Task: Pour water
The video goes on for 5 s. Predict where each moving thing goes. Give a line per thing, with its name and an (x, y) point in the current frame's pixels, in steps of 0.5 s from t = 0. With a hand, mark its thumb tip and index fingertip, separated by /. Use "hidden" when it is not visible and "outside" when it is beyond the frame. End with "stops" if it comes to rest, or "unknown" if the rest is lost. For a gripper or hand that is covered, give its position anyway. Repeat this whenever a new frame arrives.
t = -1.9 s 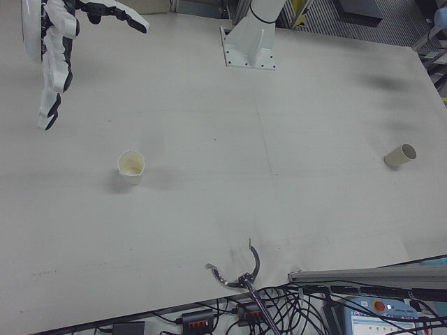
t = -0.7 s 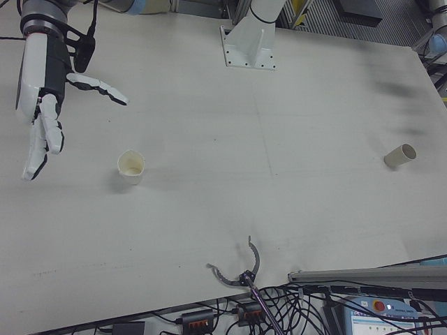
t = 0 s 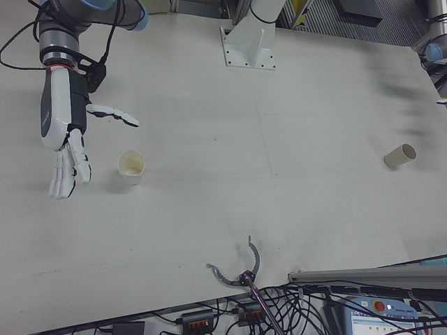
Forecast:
left robot hand: (138, 126)/(87, 183) (138, 128)/(88, 185) (140, 130)/(91, 187) (142, 132)/(95, 188) (145, 135)/(100, 191) (149, 138)/(106, 193) (150, 139)/(108, 195) (151, 140)/(110, 196) (151, 141)/(111, 197) stops
right robot hand: (437, 102)/(446, 140) outside outside (430, 119)/(446, 159) (423, 124)/(444, 164) (416, 129)/(441, 168) (409, 133)/(433, 173) (402, 136)/(425, 176) (397, 138)/(419, 179) (394, 138)/(416, 178) (392, 139)/(413, 178)

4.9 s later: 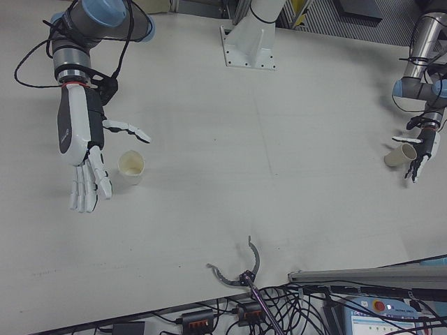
beige paper cup: (400, 156) (400, 156) (400, 156) (400, 156) (400, 156) (400, 156) (400, 156) (402, 154) (405, 151) (406, 151) (407, 149)
right robot hand: (393, 138)/(413, 178) (391, 140)/(412, 180) (390, 141)/(411, 181) (390, 142)/(410, 182) (390, 141)/(410, 181) (390, 141)/(406, 178) (389, 144)/(399, 173) (389, 142)/(397, 167) (390, 140)/(397, 163) (391, 139)/(398, 161) (392, 136)/(400, 157)

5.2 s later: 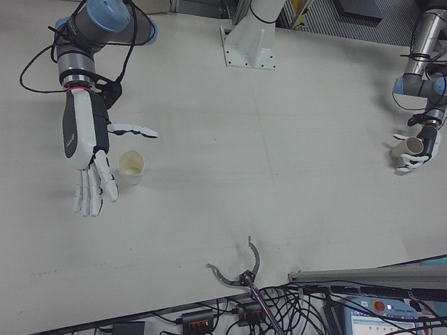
beige paper cup: (408, 148) (412, 146) (417, 145) (424, 144) (426, 142) (428, 141) (429, 139) (430, 138) stops
left robot hand: (157, 136)/(115, 202) (159, 138)/(117, 202) (161, 140)/(120, 202) (160, 150)/(124, 208) (159, 146)/(125, 205) (157, 143)/(127, 202) (155, 143)/(125, 202) (152, 148)/(121, 205) (150, 153)/(118, 207) (149, 151)/(120, 201) (149, 146)/(123, 193)
right robot hand: (393, 135)/(401, 156) (398, 134)/(408, 154) (403, 133)/(414, 153) (407, 138)/(422, 151) (409, 137)/(424, 150) (411, 135)/(426, 149) (413, 133)/(427, 147) (414, 131)/(429, 145) (415, 128)/(430, 144) stops

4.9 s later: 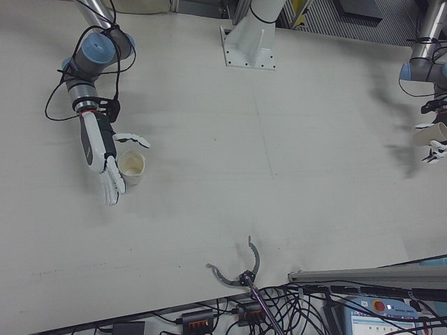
left robot hand: (149, 147)/(123, 193) (149, 146)/(124, 192) (149, 146)/(125, 192) (149, 145)/(126, 192) (145, 148)/(124, 193) (141, 151)/(122, 194) (145, 151)/(123, 197) (149, 151)/(126, 197) (151, 151)/(131, 195) (148, 154)/(137, 189) (146, 157)/(142, 184)

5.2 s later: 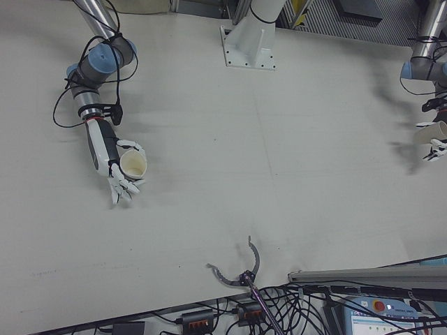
white paper cup: (133, 166) (140, 159) (147, 153) (153, 146) (187, 132) (224, 118) (258, 100) (272, 85) (265, 92) (260, 99) (242, 113)
beige paper cup: (431, 133) (416, 136) (401, 139) (385, 142) (351, 133) (314, 123) (287, 116) (286, 115) (281, 112) (272, 106) (302, 117)
left robot hand: (145, 158)/(145, 181) (149, 149)/(153, 180) (153, 141)/(162, 178) (157, 132)/(171, 176) (193, 123)/(218, 161) (231, 114)/(268, 145) (269, 96)/(311, 118) (289, 71)/(323, 86) (280, 78)/(311, 96) (272, 86)/(303, 107) (251, 98)/(274, 130)
right robot hand: (416, 125)/(432, 140) (401, 127)/(415, 143) (386, 129)/(399, 146) (371, 130)/(382, 148) (338, 124)/(343, 139) (302, 117)/(302, 128) (277, 111)/(273, 121) (276, 109)/(272, 119) (271, 106)/(268, 114) (262, 100)/(259, 111) (291, 111)/(290, 125)

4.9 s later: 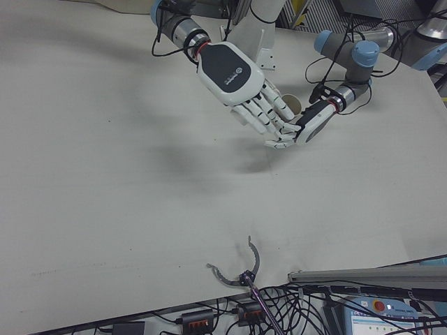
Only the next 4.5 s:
white paper cup: (256, 107) (202, 131) (177, 146) (159, 159) (154, 162) (156, 162) (157, 162) (157, 161) (154, 162) (129, 163)
beige paper cup: (286, 109) (346, 141) (382, 150) (413, 154) (422, 156) (420, 157) (418, 158) stops
left robot hand: (267, 92)/(293, 118) (205, 116)/(220, 163) (182, 131)/(191, 179) (168, 144)/(172, 189) (164, 148)/(167, 193) (166, 148)/(168, 193) (167, 148)/(168, 193) (168, 148)/(169, 193) (165, 149)/(164, 194) (143, 154)/(136, 195)
right robot hand: (277, 104)/(273, 117) (332, 130)/(337, 148) (366, 139)/(376, 158) (394, 144)/(409, 163) (404, 147)/(419, 165) (405, 146)/(419, 167) (410, 142)/(426, 174) (414, 139)/(433, 181) (419, 135)/(440, 186) (422, 133)/(445, 180)

